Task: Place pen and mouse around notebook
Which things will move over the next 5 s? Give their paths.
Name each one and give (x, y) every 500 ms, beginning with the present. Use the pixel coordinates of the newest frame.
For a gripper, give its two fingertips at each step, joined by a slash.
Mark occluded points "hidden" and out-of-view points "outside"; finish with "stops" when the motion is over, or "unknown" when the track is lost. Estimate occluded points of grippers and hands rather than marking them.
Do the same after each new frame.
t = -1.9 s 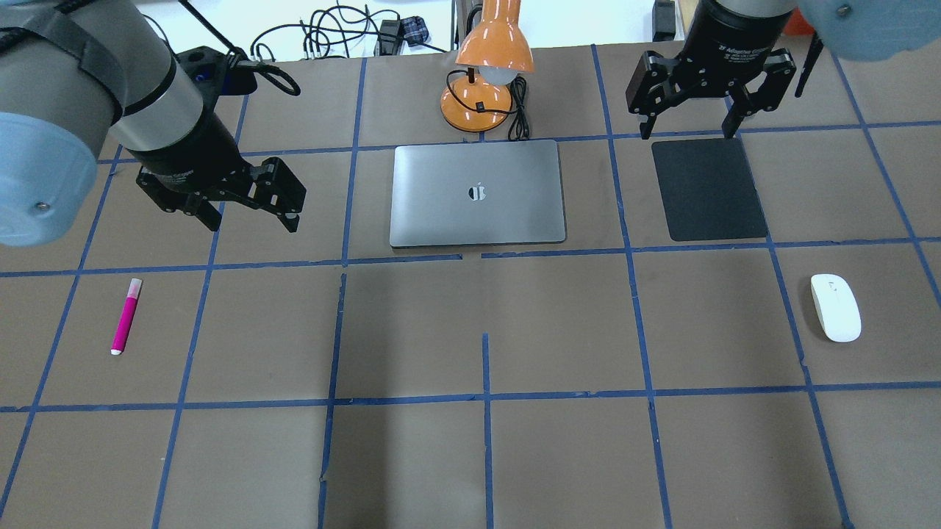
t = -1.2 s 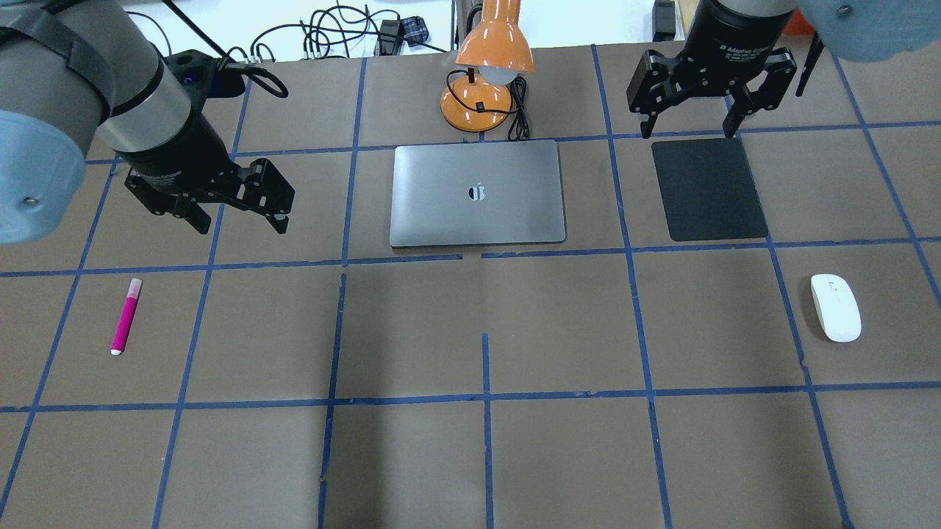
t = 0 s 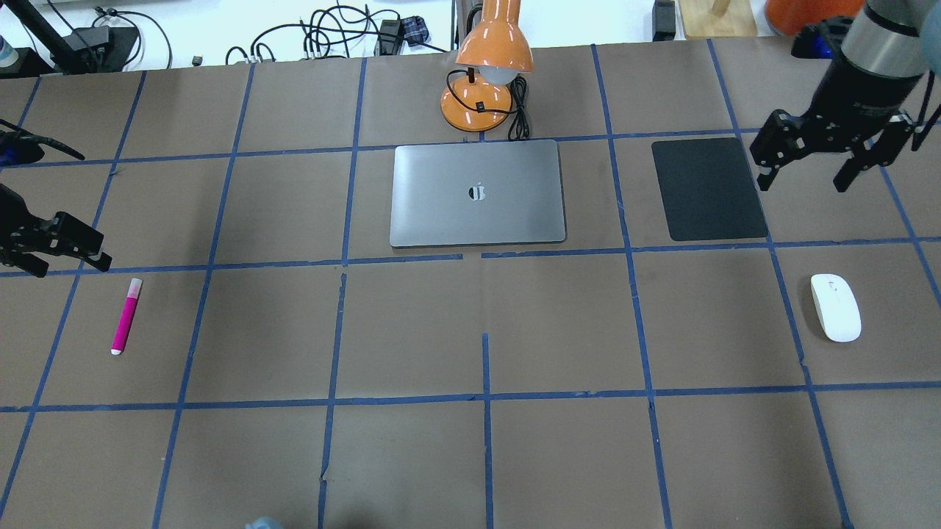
white computer mouse: (835, 307) (835, 307) (835, 307) (836, 307) (839, 307) (843, 295) (828, 245) (767, 173) (720, 170) (712, 178) (709, 180)
robot's left gripper: (47, 272)/(106, 266) (44, 277)/(101, 276) (54, 294)/(109, 291) (68, 303)/(120, 299) (81, 307)/(131, 301) (84, 305)/(133, 300) (94, 306)/(134, 302) (102, 310)/(140, 306) (105, 312)/(143, 307) (114, 312)/(138, 309) (116, 310)/(125, 309)
robot's right gripper: (767, 189)/(838, 190) (808, 259)/(872, 259) (811, 308)/(871, 310) (810, 303)/(868, 301) (812, 304)/(866, 301) (818, 299)/(855, 298) (819, 241)/(857, 239) (741, 167)/(775, 164) (696, 172)/(728, 171) (692, 176)/(730, 176) (700, 149)/(754, 147)

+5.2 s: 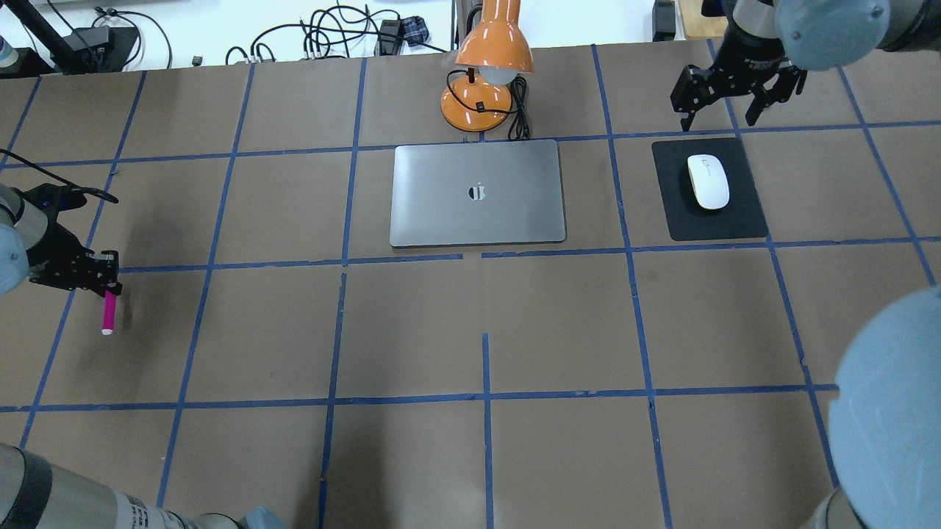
pink pen: (110, 297) (129, 249) (211, 230) (305, 229) (374, 245) (444, 260) (474, 277) (479, 288) stops
robot's left gripper: (109, 293)/(118, 291) (121, 247)/(131, 243) (205, 226)/(214, 221) (302, 229)/(309, 221) (391, 241)/(395, 232) (439, 264)/(442, 256) (465, 283)/(467, 274) (470, 291)/(472, 282) (464, 294)/(476, 255) (411, 240)/(445, 200) (348, 196)/(400, 168)
robot's right gripper: (688, 126)/(748, 122) (649, 146)/(722, 138) (657, 138)/(731, 132) (656, 133)/(731, 128) (660, 136)/(735, 130) (659, 139)/(734, 133) stops

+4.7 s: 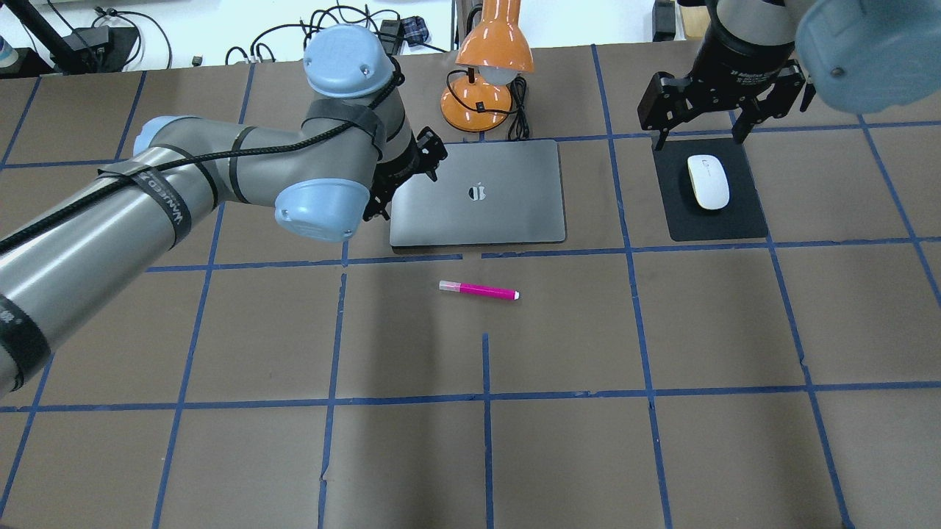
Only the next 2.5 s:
robot's left gripper: (385, 215)/(428, 180) (318, 189)/(375, 166) (255, 195)/(322, 177) (218, 227)/(290, 216) (196, 224)/(266, 220) (195, 223)/(265, 219)

